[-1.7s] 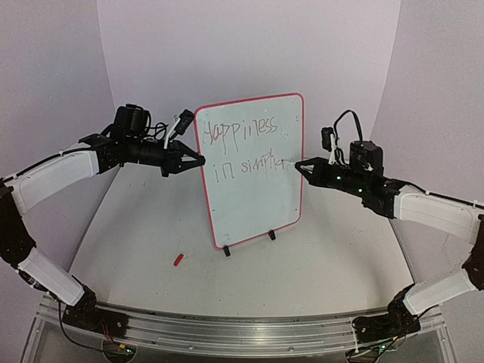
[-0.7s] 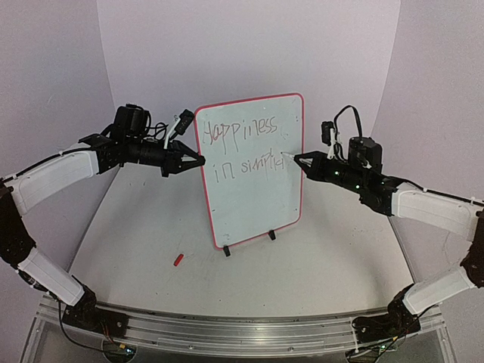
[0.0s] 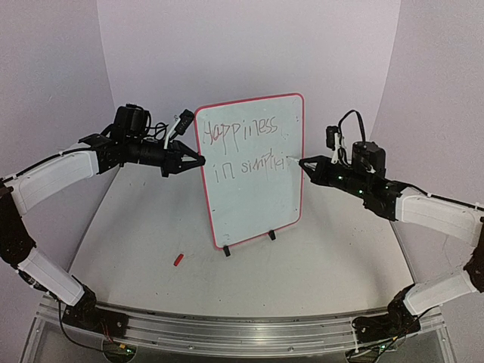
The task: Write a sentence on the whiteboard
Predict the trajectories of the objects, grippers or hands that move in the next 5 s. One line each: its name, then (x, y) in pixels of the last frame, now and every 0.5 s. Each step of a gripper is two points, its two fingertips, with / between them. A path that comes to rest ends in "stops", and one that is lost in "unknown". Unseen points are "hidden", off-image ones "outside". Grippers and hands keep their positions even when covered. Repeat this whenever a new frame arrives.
white marker pen: (303, 163) (304, 164) (304, 163) (304, 157) (302, 161) (304, 173) (307, 165) (308, 165) (308, 166) (310, 164) (312, 162)
right gripper: (299, 164)/(299, 160) (299, 165)/(300, 161) (299, 164)/(300, 160) (299, 158)/(300, 154) (298, 162)/(298, 158) (300, 174)/(300, 170) (303, 165)/(304, 162) (303, 166)/(304, 162) (303, 168)/(304, 164) (306, 165)/(306, 161) (307, 163)/(308, 159)

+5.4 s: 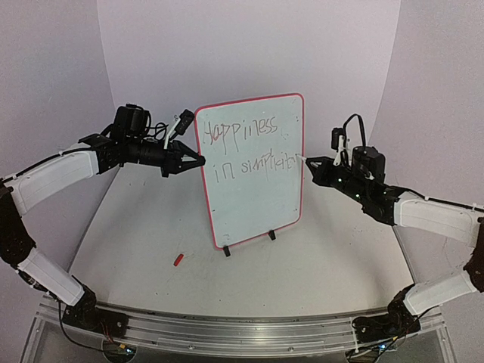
white marker pen: (310, 162) (309, 175) (303, 185) (304, 183) (305, 175) (307, 167) (311, 161) (314, 164) (311, 173) (311, 173) (323, 162)
right gripper: (306, 163)/(306, 159) (305, 176)/(306, 172) (298, 186)/(299, 182) (299, 184)/(300, 180) (301, 176)/(302, 172) (303, 168)/(303, 164) (306, 162)/(307, 158) (309, 165)/(310, 161) (306, 174)/(307, 170) (307, 173)/(308, 170) (319, 162)/(320, 158)

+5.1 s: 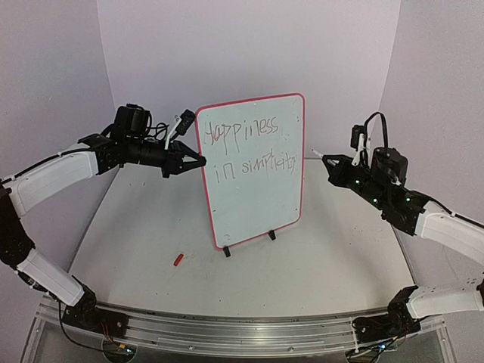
red-framed whiteboard: (253, 169) (247, 170) (238, 171) (225, 172) (210, 175) (188, 189) stops
black and silver wire stand: (244, 226) (243, 226) (242, 225) (235, 219) (222, 207) (220, 221) stops
white marker pen: (326, 159) (329, 161) (330, 161) (330, 161) (331, 163) (331, 163) (326, 169) (318, 180) stops
left gripper: (206, 162)/(203, 158) (197, 162)/(195, 159) (188, 176)/(185, 171) (177, 194)/(175, 188) (167, 205)/(165, 200) (169, 225)/(168, 220) (174, 237)/(173, 232) (182, 259)/(181, 254) (182, 265)/(183, 260) (182, 268)/(185, 263) (187, 261)/(190, 256)
right gripper: (321, 159)/(323, 155) (324, 161)/(326, 157) (325, 161)/(327, 158) (326, 162)/(327, 158) (327, 163)/(328, 159) (326, 163)/(328, 160) (322, 169)/(323, 166) (314, 181)/(315, 177) stops

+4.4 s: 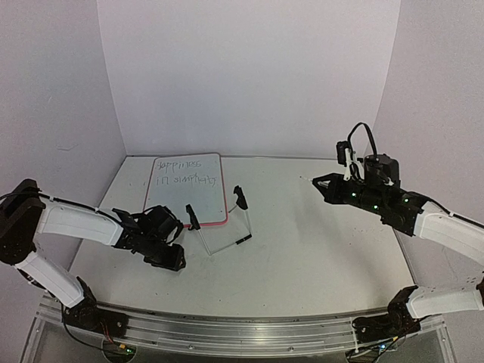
white marker pen: (316, 181) (317, 182) (317, 183) (318, 183) (319, 184) (321, 185) (322, 186) (321, 187) (300, 199) (279, 211) (266, 221)
red marker cap: hidden hidden (188, 260) (189, 262) (192, 266) (192, 267) (189, 263) (183, 257) (198, 253) (213, 249) (223, 247)
left gripper: (181, 269)/(185, 264) (186, 263)/(189, 258) (191, 256)/(193, 251) (194, 259)/(197, 254) (196, 270)/(200, 264) (191, 273)/(195, 269) (185, 272)/(188, 267) (179, 265)/(182, 261) (192, 261)/(195, 257) (205, 257)/(208, 253) (214, 255)/(216, 250)
right gripper: (312, 183)/(313, 178) (312, 184)/(314, 179) (313, 184)/(314, 180) (314, 185)/(315, 180) (315, 185)/(316, 181) (316, 186)/(317, 182) (317, 187)/(317, 183) (315, 188)/(316, 184) (296, 201)/(295, 196) (277, 214)/(275, 209) (264, 224)/(262, 218)

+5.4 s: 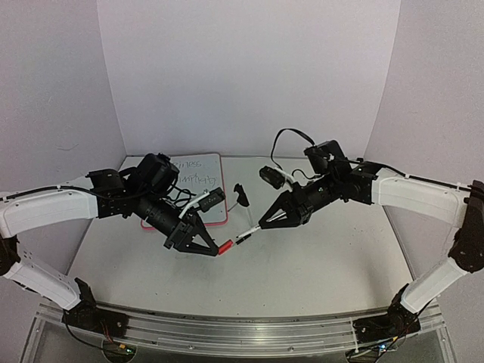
white marker pen: (262, 225) (260, 228) (260, 228) (260, 228) (258, 231) (256, 232) (256, 232) (256, 232) (263, 227) (287, 209) (298, 208)
red marker cap: (225, 247) (227, 246) (228, 247) (228, 247) (229, 247) (232, 246) (235, 245) (237, 244) (246, 237) (274, 215) (287, 204)
left gripper: (216, 255)/(219, 250) (218, 254)/(221, 250) (219, 255)/(222, 250) (219, 255)/(222, 250) (220, 255)/(222, 250) (222, 253)/(225, 248) (225, 251)/(228, 246) (227, 250)/(230, 246) (217, 240)/(219, 234) (171, 200)/(175, 194) (140, 191)/(142, 183)
right gripper: (261, 228)/(259, 223) (259, 231)/(256, 225) (259, 231)/(256, 225) (259, 232)/(256, 226) (256, 234)/(254, 229) (255, 236)/(252, 230) (254, 236)/(251, 230) (253, 235)/(251, 230) (260, 231)/(258, 226) (284, 212)/(283, 207) (305, 203)/(297, 197)

